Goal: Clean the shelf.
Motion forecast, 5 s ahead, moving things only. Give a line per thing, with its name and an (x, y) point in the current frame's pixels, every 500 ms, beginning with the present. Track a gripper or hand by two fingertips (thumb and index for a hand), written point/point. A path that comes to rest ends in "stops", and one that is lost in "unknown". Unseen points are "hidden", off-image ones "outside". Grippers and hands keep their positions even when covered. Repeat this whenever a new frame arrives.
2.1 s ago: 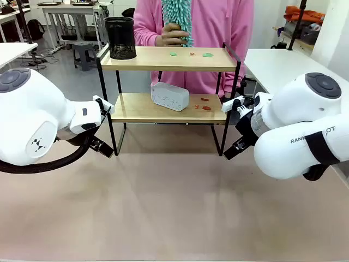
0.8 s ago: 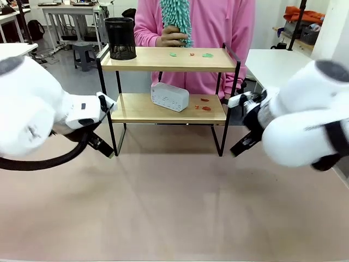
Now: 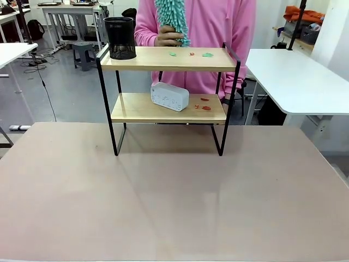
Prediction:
teal microfiber duster: (171, 16) (115, 25) (70, 37) (72, 61) (70, 60) (69, 60) (68, 59) (66, 59) (65, 59) (58, 60) (47, 63)
hand on the left: (174, 29)/(183, 36) (139, 32)/(145, 39) (109, 35)/(111, 43) (104, 41)/(95, 47) (104, 41)/(94, 46) (104, 41)/(94, 46) (104, 40)/(93, 45) (104, 41)/(93, 46) (104, 41)/(93, 46) outside outside
robot's left gripper: outside outside outside outside outside (11, 48)/(25, 80) (46, 49)/(55, 81) (45, 49)/(53, 80) (53, 59)/(55, 67) (54, 60)/(56, 67) (54, 62)/(55, 66)

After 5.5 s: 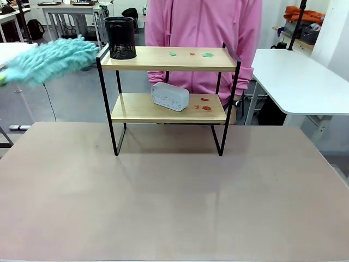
teal microfiber duster: (35, 65) (30, 117) (27, 136) (26, 135) (26, 135) (26, 135) (37, 152) (65, 140) (90, 125) (103, 121) (116, 118)
white power strip: (170, 97) (170, 97) (170, 97) (170, 97) (171, 83) (173, 49) (174, 10) (177, 10) (184, 10) (195, 10) (206, 9)
hand on the left: outside outside outside (158, 87)/(152, 98) (170, 74)/(162, 84) (176, 55)/(164, 54) (165, 17)/(181, 16) (169, 14)/(185, 15) (177, 14)/(193, 16) (188, 12)/(204, 14) (199, 10)/(215, 13)
robot's left gripper: (5, 81)/(6, 85) outside outside outside outside outside outside (5, 178)/(5, 178) (41, 157)/(40, 158) (49, 152)/(48, 153) (101, 136)/(98, 136)

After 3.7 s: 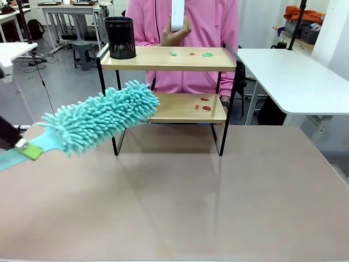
teal microfiber duster: (82, 127) (95, 124) (108, 120) (121, 116) (124, 112) (127, 109) (143, 109) (158, 109) (175, 112) (184, 114) (177, 122)
white power strip: (178, 11) (189, 10) (200, 9) (210, 9) stops
large red scrap: (207, 108) (207, 108) (207, 108) (207, 108) (207, 108) (207, 108) (207, 108) (207, 108) (208, 108) (213, 110) (218, 127)
hand on the left: (170, 15)/(186, 16) (181, 13)/(197, 15) (192, 11)/(208, 14) (203, 9)/(219, 13) (202, 9)/(219, 13) (202, 9)/(218, 13) (202, 9)/(218, 14) stops
robot's left gripper: (37, 157)/(37, 158) (36, 157)/(35, 158) (74, 144)/(72, 145) (110, 139)/(106, 140) (113, 134)/(109, 134) (121, 130)/(117, 131) (140, 126)/(137, 126) (150, 131)/(146, 131) (166, 133)/(163, 133) (172, 133)/(169, 132) (172, 141)/(169, 139)

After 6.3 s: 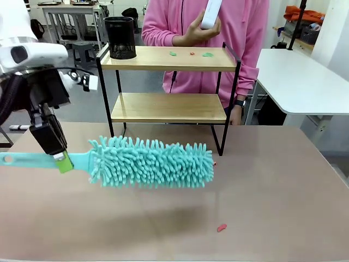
teal microfiber duster: (109, 163) (70, 104) (24, 55) (13, 60) (16, 75) (17, 77) (17, 71) (17, 65) (24, 50) (35, 28) (51, 10)
white power strip: (212, 10) (211, 10) (209, 10) (198, 27) (173, 70) (164, 89) (164, 91) stops
black mesh pen holder: (121, 38) (121, 38) (121, 38) (121, 38) (121, 38) (132, 32) (151, 22) (170, 12) (180, 11) (184, 14) (192, 17)
hand on the left: (203, 11)/(219, 17) (202, 11)/(217, 17) (200, 11)/(216, 17) (191, 24)/(201, 31) (171, 59)/(169, 67) (167, 59)/(160, 66) (174, 36)/(168, 41) (181, 14)/(175, 16) (186, 6)/(180, 7) (190, 8)/(183, 8) (197, 9)/(190, 8)
robot's left gripper: (68, 174)/(69, 172) (5, 124)/(7, 124) outside outside outside outside outside outside outside (40, 21)/(39, 27) (25, 9)/(24, 15)

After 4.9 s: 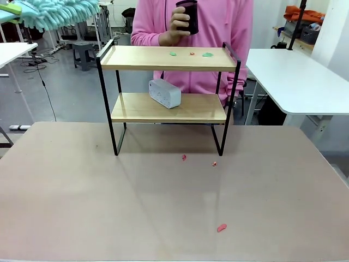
teal microfiber duster: (44, 11) (83, 4) (125, 34) (141, 44) (163, 48) (172, 51) (159, 56) (129, 50) (91, 52) (51, 56) (11, 60)
black mesh pen holder: (187, 17) (209, 13) (213, 13) (215, 15) (215, 17) (215, 16) (215, 16) (215, 17) (213, 16) (211, 15) (209, 14)
small red scrap: (192, 54) (192, 54) (192, 54) (192, 54) (194, 55) (206, 58) hidden (209, 176) stops
small green scrap: (173, 54) (173, 54) (173, 54) (173, 54) hidden hidden (204, 91) (205, 144) (205, 155) stops
large green scrap: (208, 55) (208, 55) (208, 55) (208, 55) (209, 55) (214, 56) (230, 78) (218, 163) (216, 180) stops
hand on the left: (193, 10)/(185, 9) (214, 4)/(209, 3) (218, 4)/(213, 3) (219, 7)/(214, 5) (220, 9)/(216, 7) (220, 8)/(215, 7) (220, 9)/(215, 7) (220, 9)/(215, 8) (218, 8)/(213, 7) (216, 8)/(211, 6) (214, 7)/(209, 4)
hand on the right: (223, 120)/(226, 130) (230, 123)/(233, 133) stops
robot's left gripper: (19, 10)/(18, 16) (83, 10)/(81, 15) (123, 45)/(119, 49) (138, 57)/(135, 60) (162, 59)/(158, 62) (165, 62)/(162, 64) (140, 63)/(138, 66) (93, 52)/(93, 56) (68, 34)/(68, 39) outside outside

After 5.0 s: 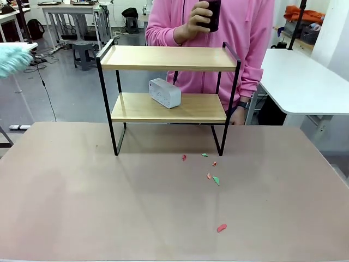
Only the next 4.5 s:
teal microfiber duster: (11, 60) (9, 55) (10, 56) (10, 56) (26, 62) (46, 70) (65, 77) (77, 109) (88, 132) (83, 128)
black mesh pen holder: (209, 14) (170, 29) (148, 37) stops
hand on the left: (214, 7)/(209, 4) (184, 23)/(158, 14) (166, 38)/(133, 23) (177, 32)/(169, 35) outside outside outside outside outside outside
hand on the right: (230, 123)/(234, 133) (230, 122)/(234, 132) (230, 122)/(234, 132) (230, 122)/(234, 132) (230, 122)/(233, 132) (229, 122)/(232, 132) (228, 122)/(231, 132) (230, 122)/(233, 132) (238, 123)/(241, 132) outside
robot's right gripper: outside outside outside outside outside outside (348, 100)/outside (339, 95)/outside (234, 103)/(233, 73) (179, 136)/(172, 107)

